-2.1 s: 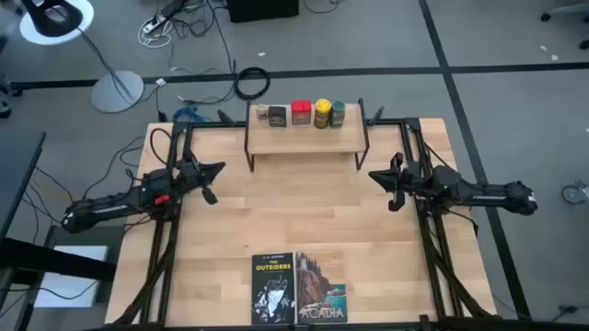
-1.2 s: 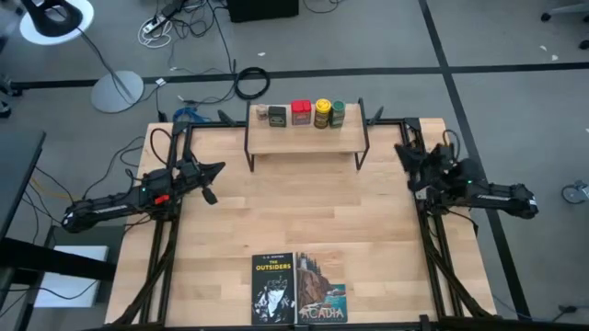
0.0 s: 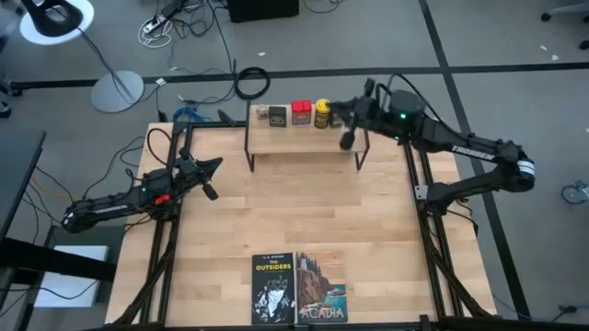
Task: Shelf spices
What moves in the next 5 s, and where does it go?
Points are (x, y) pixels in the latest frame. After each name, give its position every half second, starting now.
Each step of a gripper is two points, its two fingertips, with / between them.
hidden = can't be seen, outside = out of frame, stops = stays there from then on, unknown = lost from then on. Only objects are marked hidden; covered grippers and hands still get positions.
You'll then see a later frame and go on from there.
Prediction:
green-lidded spice jar: (337, 114) (337, 114) (337, 114) (337, 114) (337, 114) (337, 114) (337, 114) (337, 114) (337, 114) (337, 114) (335, 127)
robot's left gripper: (223, 159)/(223, 159) (222, 157)/(222, 157) (205, 151)/(205, 151) (213, 139)/(214, 139) (243, 131)/(243, 132) (241, 123)/(241, 123) (243, 129)/(244, 130) (248, 132)/(248, 132) stops
robot's right gripper: (326, 103)/(326, 103) (348, 93)/(348, 93) (348, 92)/(348, 92) (346, 92)/(346, 92) (344, 89)/(345, 88) (343, 101)/(343, 96) (341, 110)/(344, 97) (337, 111)/(345, 87) (334, 115)/(341, 93) (334, 120)/(338, 103) (336, 120)/(339, 110)

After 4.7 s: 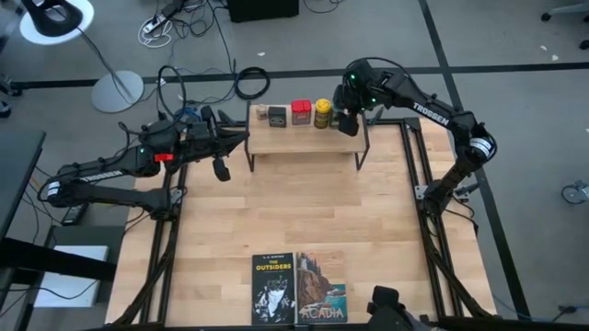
green-lidded spice jar: (337, 114) (334, 136) (332, 157) (329, 178) (325, 192) (324, 193) (320, 199) stops
robot's left gripper: (249, 133)/(249, 133) (249, 133)/(249, 133) (249, 133)/(250, 133) (249, 133)/(250, 133) (249, 133)/(250, 133) (250, 134)/(250, 135) (250, 135)/(250, 136) (250, 135)/(250, 136) (250, 136)/(250, 136) (258, 138)/(258, 138) (267, 140)/(267, 141)
robot's right gripper: (336, 120)/(339, 108) (339, 123)/(341, 113) (344, 144)/(345, 132) (326, 184)/(327, 173) (327, 195)/(329, 184) (325, 196)/(327, 185) (321, 202)/(322, 191) (319, 205)/(321, 187) (311, 189)/(311, 168) (325, 132)/(325, 131) (326, 119)/(327, 114)

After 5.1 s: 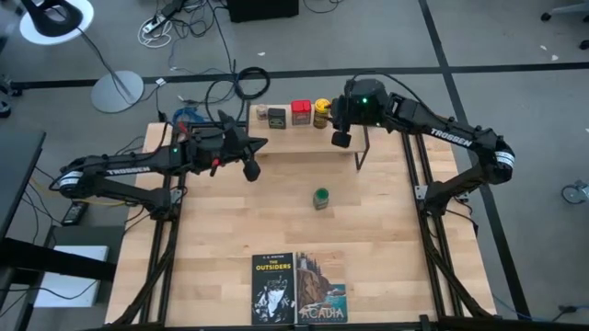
yellow-lidded spice jar: (322, 113) (322, 113) (321, 112) (320, 112) (322, 115) (327, 124) (330, 137) (323, 165) (315, 193) (305, 203) (294, 210)
robot's left gripper: (267, 139)/(268, 140) (268, 139)/(268, 139) (268, 140)/(268, 140) (268, 139)/(268, 139) (268, 139)/(268, 139) (267, 136)/(267, 136) (254, 126)/(254, 127) (241, 120)/(241, 120) stops
robot's right gripper: (322, 117)/(324, 108) (317, 112)/(324, 93) (316, 114)/(322, 97) (318, 116)/(322, 105) (318, 116)/(321, 107) (327, 119)/(331, 109) (330, 141)/(332, 129) (319, 173)/(320, 160) (314, 198)/(315, 185) (312, 212)/(312, 200) (293, 214)/(294, 203)

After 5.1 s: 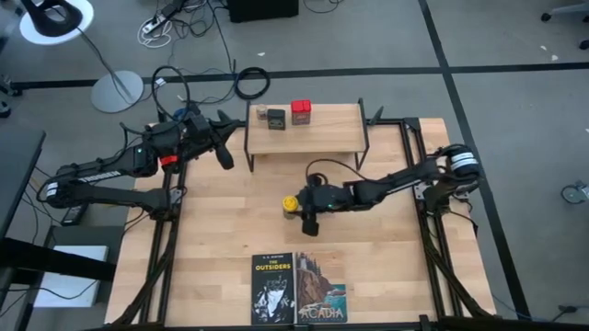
robot's left gripper: (240, 120)/(240, 121) (240, 121)/(240, 122) (240, 121)/(240, 121) (238, 118)/(243, 124) (253, 124)/(259, 133) (259, 126)/(266, 135) (250, 113)/(264, 129) stops
robot's right gripper: (289, 211)/(291, 200) (286, 210)/(287, 199) (277, 214)/(279, 197) (276, 194)/(277, 176) (296, 154)/(300, 138) (335, 120)/(344, 105) (326, 131)/(330, 113) (320, 112)/(324, 94) (324, 79)/(331, 66) (313, 100)/(319, 80) (311, 113)/(312, 90)

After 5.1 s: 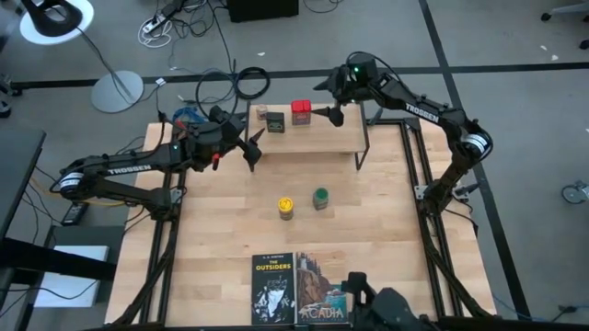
red-lidded spice tin: (301, 112) (301, 112) (301, 112) (299, 118) (306, 121) (297, 157) (281, 176) (272, 179) (272, 193) stops
robot's left gripper: (249, 112)/(264, 128) (250, 113)/(265, 128) (250, 111)/(266, 126) (250, 111)/(266, 126) (248, 111)/(264, 126) (246, 109)/(262, 123) (236, 98)/(253, 112) (232, 100)/(249, 114) stops
robot's right gripper: (312, 112)/(314, 90) (306, 118)/(306, 98) (301, 115)/(301, 100) (299, 121)/(299, 110) (307, 124)/(308, 112) (298, 160)/(296, 147) (280, 178)/(280, 165) (272, 182)/(272, 170) (272, 195)/(271, 182) (272, 195)/(272, 182) (276, 195)/(277, 183)

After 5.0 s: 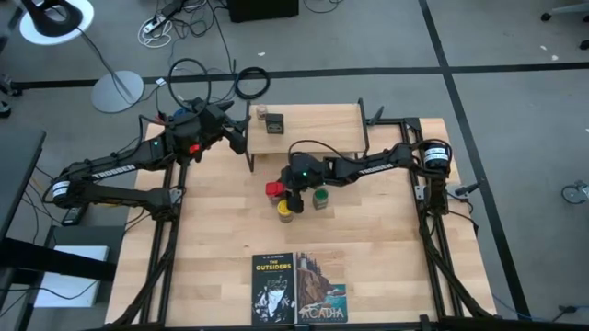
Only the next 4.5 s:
black spice tin: (274, 123) (274, 123) (274, 123) (274, 123) (275, 124) (275, 125) (276, 126) (282, 129) (294, 145) (302, 165)
robot's left gripper: (234, 102)/(250, 116) (234, 102)/(250, 116) (234, 102)/(251, 116) (252, 107)/(265, 123) (264, 100)/(275, 117) (271, 108)/(277, 126) (274, 114)/(278, 131) (279, 121)/(281, 128) (297, 139)/(298, 146) (309, 166)/(309, 173)
robot's right gripper: (276, 195)/(277, 183) (278, 196)/(280, 184) (275, 194)/(277, 178) (297, 156)/(300, 135) (334, 141)/(337, 118) (338, 139)/(342, 118) (338, 138)/(342, 118) (338, 138)/(342, 117) (339, 134)/(343, 115) (340, 133)/(344, 115)

